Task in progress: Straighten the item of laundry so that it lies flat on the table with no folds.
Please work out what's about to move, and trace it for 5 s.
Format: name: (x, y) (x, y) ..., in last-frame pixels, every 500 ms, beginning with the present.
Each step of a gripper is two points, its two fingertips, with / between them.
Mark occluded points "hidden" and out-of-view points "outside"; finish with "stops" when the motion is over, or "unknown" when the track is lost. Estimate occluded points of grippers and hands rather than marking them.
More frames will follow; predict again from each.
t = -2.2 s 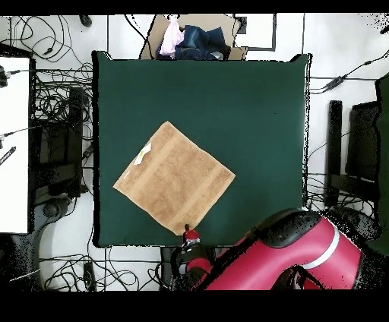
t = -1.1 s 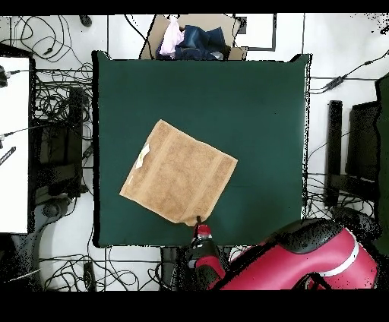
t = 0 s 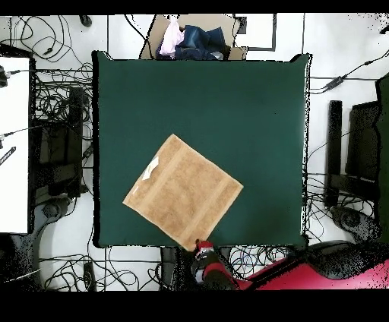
tan square towel: (183, 194) (185, 202) stops
gripper: (195, 248)/(195, 248) (195, 251)/(195, 261) (190, 247)/(190, 258) (182, 249)/(183, 259) (170, 257)/(172, 269) (165, 249)/(167, 261) (162, 225)/(164, 236) (157, 204)/(158, 216) (145, 181)/(146, 192) (153, 157)/(154, 169) (173, 148)/(174, 159)

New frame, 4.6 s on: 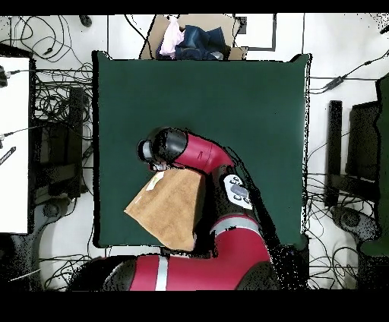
gripper: (155, 155)/(156, 167) (174, 148)/(176, 159) (184, 147)/(185, 158) (176, 148)/(178, 159) (169, 151)/(172, 162) (167, 150)/(170, 160) (168, 144)/(171, 155) (169, 143)/(171, 153) (171, 145)/(172, 156) (181, 149)/(182, 160) (183, 152)/(184, 163)

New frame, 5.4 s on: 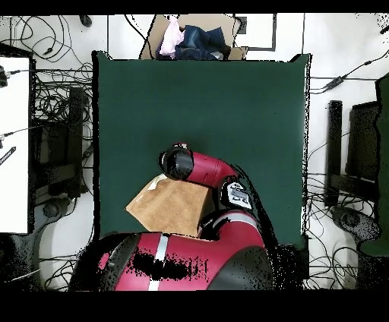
gripper: (182, 152)/(183, 162) (182, 159)/(182, 159) (182, 159)/(182, 159) (181, 158)/(181, 158) (173, 149)/(173, 149) (167, 133)/(167, 133) (166, 121)/(167, 131) (169, 121)/(170, 132) (187, 128)/(186, 139) (197, 143)/(195, 154) (200, 162)/(197, 173)

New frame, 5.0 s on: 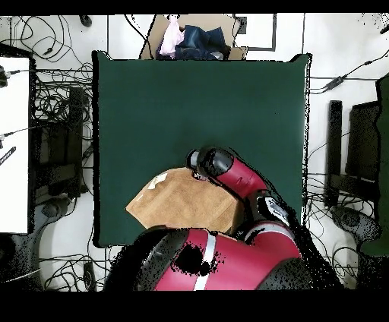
gripper: (200, 162)/(197, 172) (209, 168)/(205, 179) (210, 174)/(206, 185) (204, 183)/(200, 194) (195, 184)/(192, 194) (189, 182)/(186, 193) (185, 181)/(181, 192) (185, 184)/(182, 194) (183, 189)/(180, 199) (188, 180)/(185, 189) (194, 183)/(194, 183)

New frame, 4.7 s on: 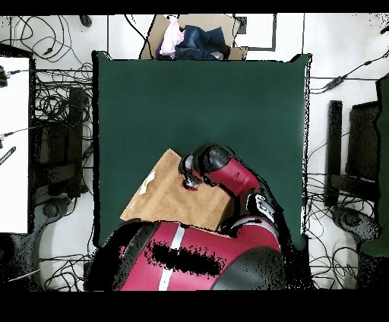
tan square towel: (181, 204) (181, 204) (183, 203) (185, 203) (188, 203) (193, 202) stops
gripper: (188, 181)/(187, 186) (196, 184)/(196, 184) (207, 186)/(207, 186) (209, 186)/(209, 186) (219, 190)/(219, 190) (248, 188)/(248, 188) (287, 181)/(287, 181) (313, 181)/(313, 181) (343, 182)/(343, 182) (361, 192)/(361, 192) (371, 213)/(371, 213)

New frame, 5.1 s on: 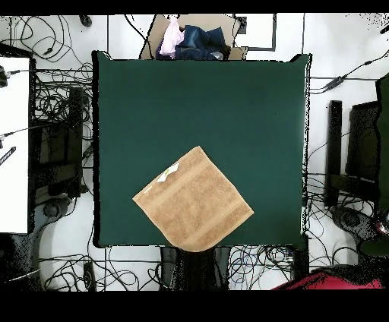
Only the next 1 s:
gripper: (373, 219)/(373, 219) (364, 234)/(364, 234) (354, 258)/(354, 258)

